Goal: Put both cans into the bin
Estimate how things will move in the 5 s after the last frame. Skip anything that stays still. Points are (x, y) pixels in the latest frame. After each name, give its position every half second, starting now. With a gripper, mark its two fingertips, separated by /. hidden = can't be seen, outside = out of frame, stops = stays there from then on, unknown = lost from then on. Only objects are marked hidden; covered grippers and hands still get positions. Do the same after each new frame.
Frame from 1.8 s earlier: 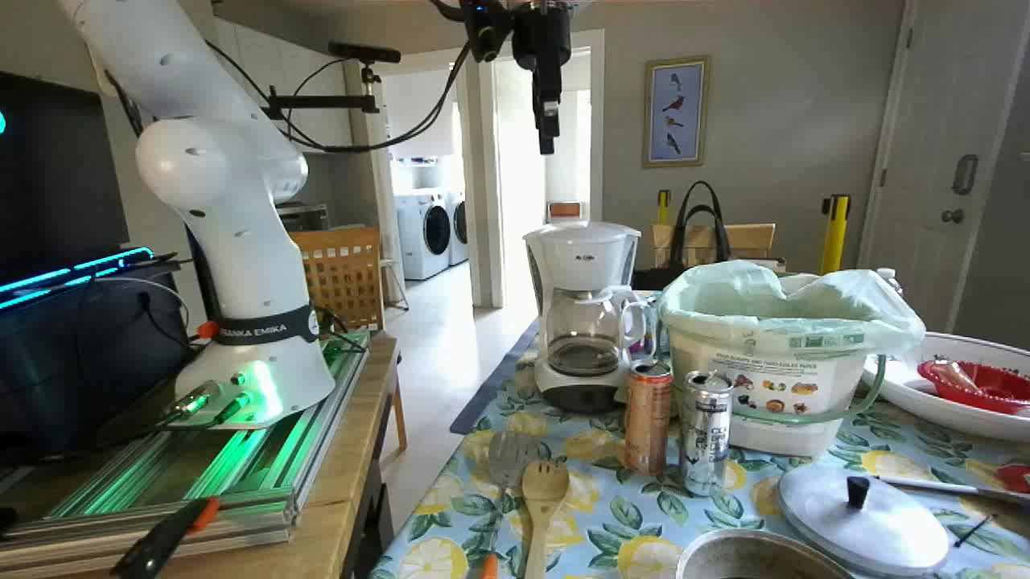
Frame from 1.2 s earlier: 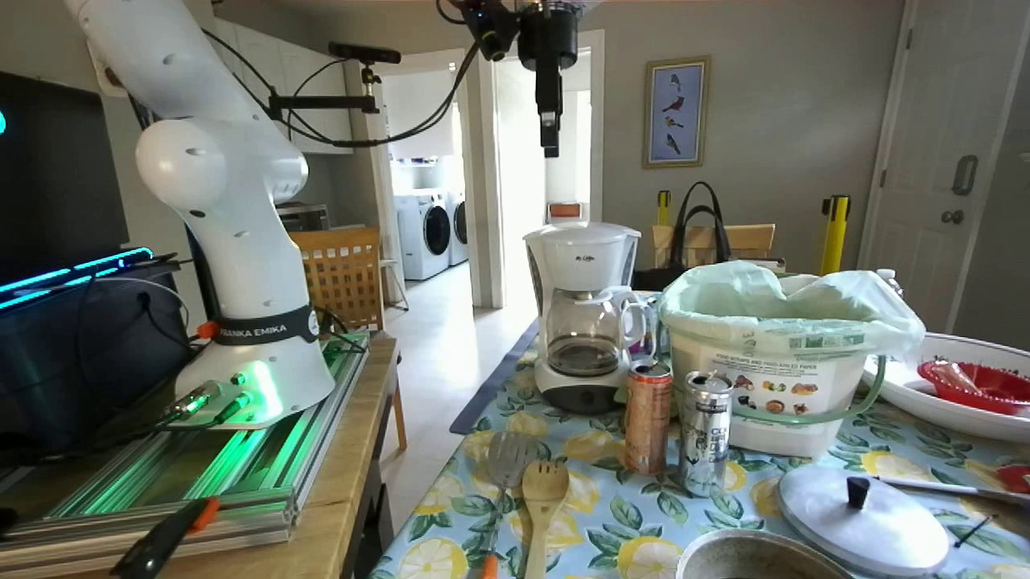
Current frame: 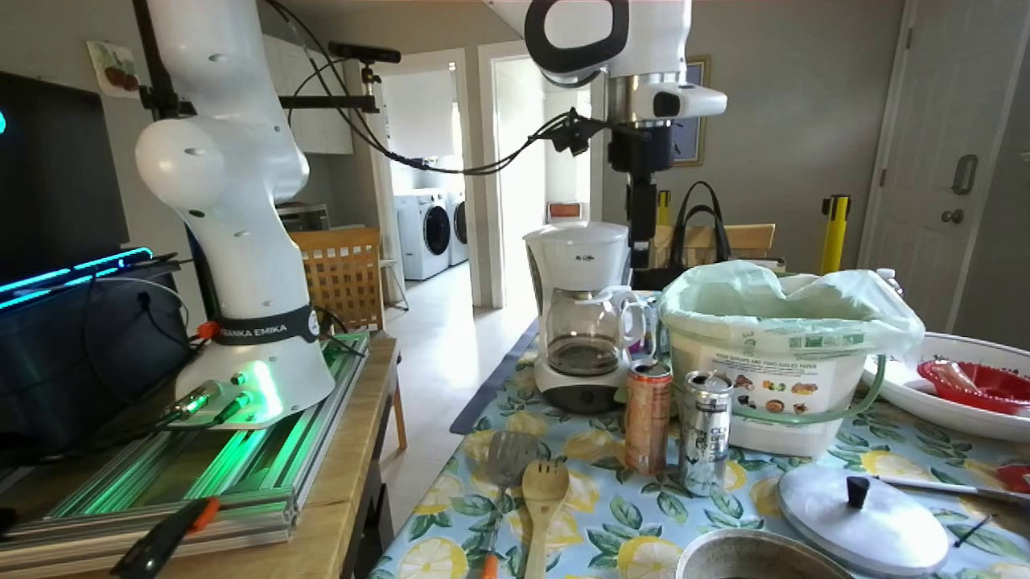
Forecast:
gripper: (639, 266)/(636, 248) (647, 303)/(645, 281) (647, 304)/(645, 282) (659, 334)/(656, 309) (665, 362)/(658, 334) (664, 373)/(659, 350) (666, 374)/(661, 354) (666, 373)/(662, 355) (665, 372)/(662, 356) (661, 373)/(658, 359) (660, 372)/(659, 365)

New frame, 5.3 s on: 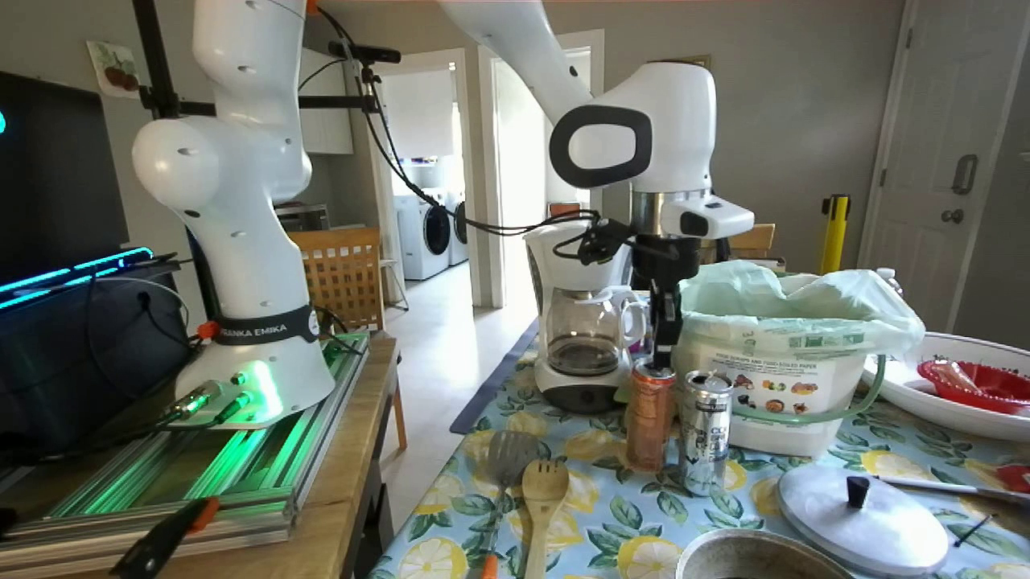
orange can: (650, 418) (654, 402) (658, 385) (665, 361) (681, 311) (686, 279) (696, 252) (706, 230) (709, 246) (714, 283) (720, 317)
gripper: (662, 366)/(661, 365) (661, 364)/(661, 364) (663, 349)/(663, 349) (673, 297)/(672, 296) (681, 247)/(680, 246) (678, 219)/(678, 219) (685, 195)/(684, 195) (698, 166)/(697, 166) (700, 192)/(700, 192) (712, 230)/(711, 229) (719, 265)/(718, 265)

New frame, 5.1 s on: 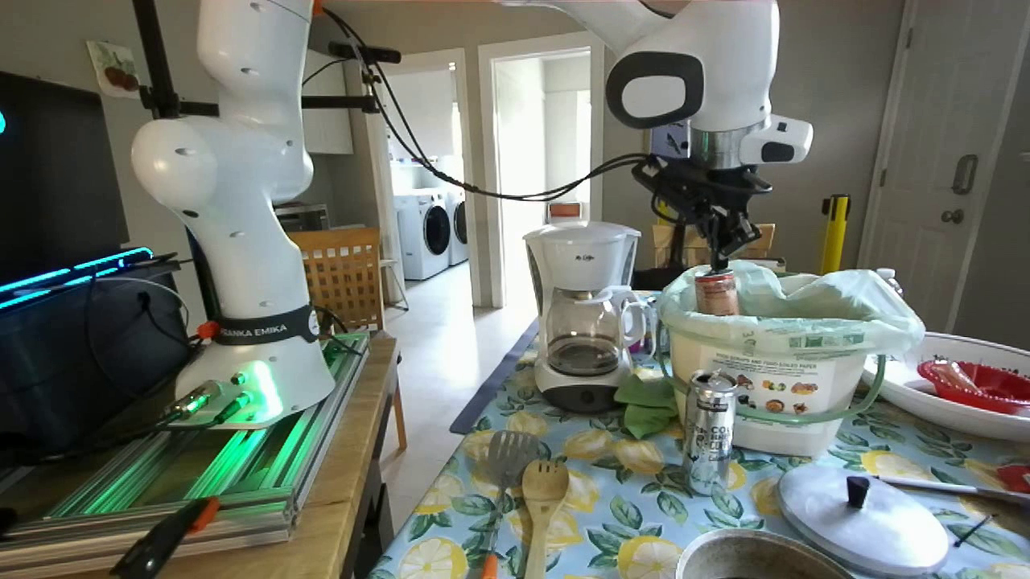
orange can: (721, 322) (716, 334) (710, 347) stops
silver can: (708, 433) (708, 433) (708, 433) (708, 433) (708, 433) (708, 433) (708, 433) (708, 433) (708, 433) (706, 435) (716, 410)
gripper: (719, 269)/(718, 268) (711, 287)/(710, 286) (714, 299)/(703, 288) (726, 301)/(700, 272) (699, 310)/(674, 278) (715, 328)/(679, 300) (723, 344)/(679, 318) (729, 367)/(679, 341) (727, 375)/(688, 355) (715, 376)/(703, 370) (712, 376)/(711, 375)

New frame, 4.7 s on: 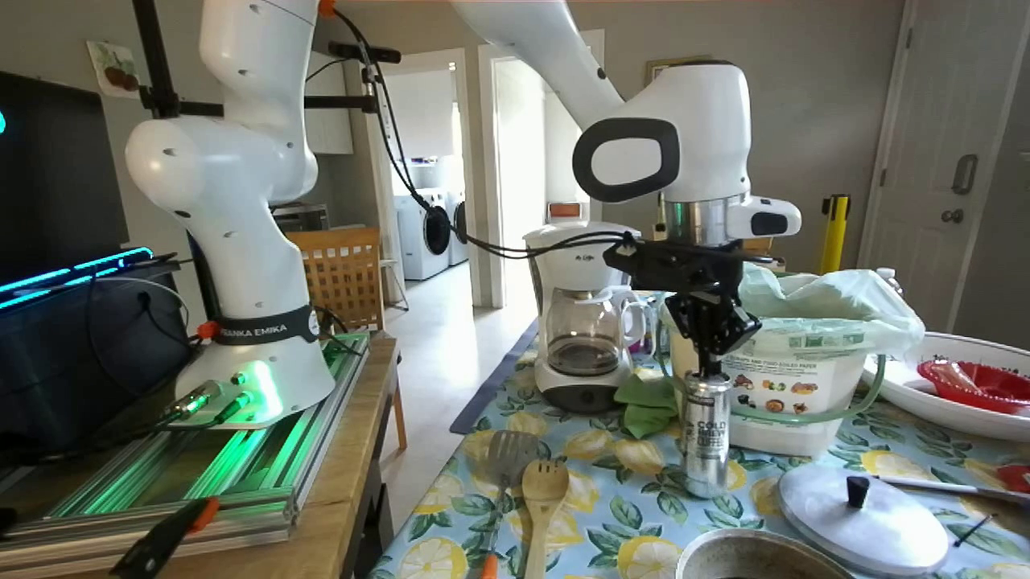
silver can: (705, 436) (721, 396) (737, 357) (742, 311) (740, 261) (739, 245) (740, 273) (740, 310) (738, 332) (736, 348) (734, 354)
gripper: (711, 375)/(708, 374) (715, 372)/(714, 372) (730, 305)/(729, 305) (728, 231)/(727, 231) (719, 194)/(718, 194) (716, 185)/(715, 185) (719, 225)/(718, 225) (720, 258)/(719, 257) (727, 279)/(726, 279) (730, 295)/(729, 294) (743, 304)/(719, 295)

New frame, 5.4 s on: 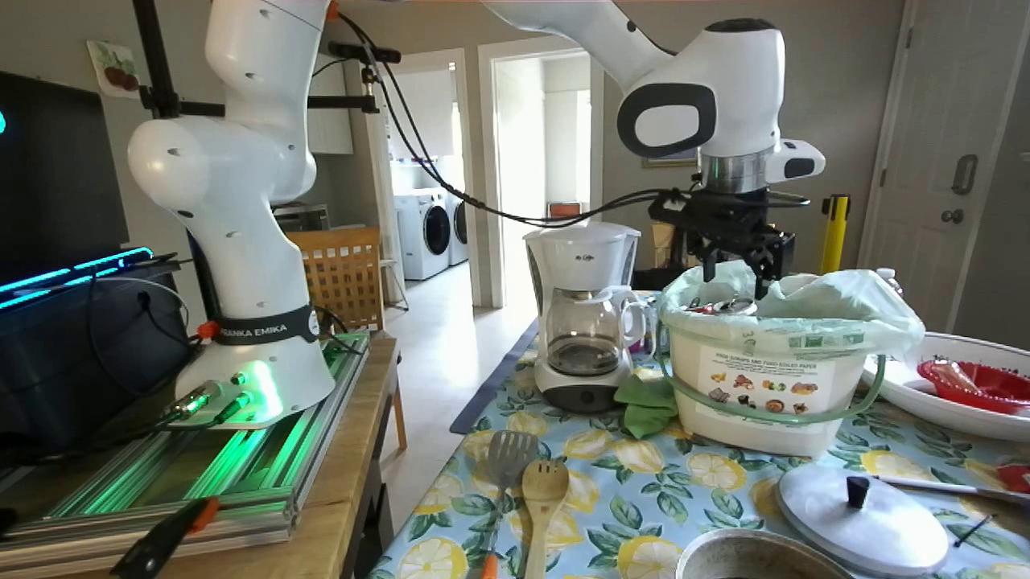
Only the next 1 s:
gripper: (758, 297)/(711, 281) (760, 269)/(706, 253) (733, 244)/(689, 230)

